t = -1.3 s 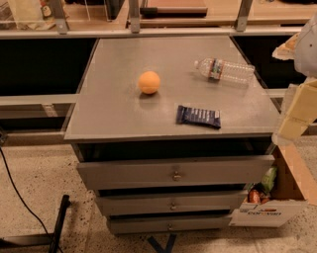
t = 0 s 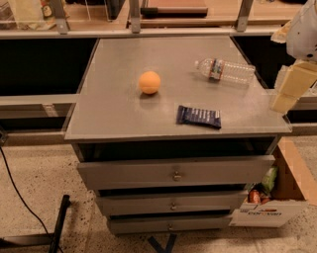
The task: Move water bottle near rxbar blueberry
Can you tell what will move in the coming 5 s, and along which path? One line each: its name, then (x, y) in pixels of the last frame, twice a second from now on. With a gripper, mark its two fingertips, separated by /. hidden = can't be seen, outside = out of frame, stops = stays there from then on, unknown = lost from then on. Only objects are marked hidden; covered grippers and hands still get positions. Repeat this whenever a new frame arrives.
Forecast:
robot gripper: (275, 112)/(272, 39) (267, 104)/(265, 36) (261, 98)/(258, 35) (254, 93)/(251, 34) (246, 91)/(244, 36) (239, 90)/(238, 39) (232, 91)/(234, 43) (229, 91)/(232, 49) (228, 86)/(231, 57) (229, 82)/(230, 63) (232, 82)/(232, 61)

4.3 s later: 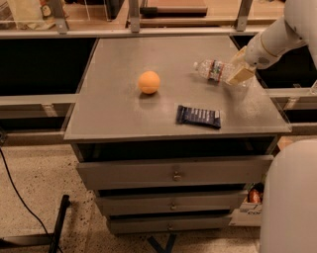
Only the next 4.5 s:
clear plastic water bottle: (224, 72) (225, 71) (228, 66) (229, 61) (226, 59) (219, 69) (211, 78) (207, 84) (203, 90) (200, 94)
robot gripper: (228, 83)/(230, 63) (231, 82)/(232, 61) (234, 77)/(235, 56) (236, 73)/(236, 51) (234, 72)/(233, 50) (227, 81)/(225, 58) (219, 89)/(217, 66) (216, 94)/(214, 72) (214, 100)/(210, 78) (212, 103)/(208, 82)

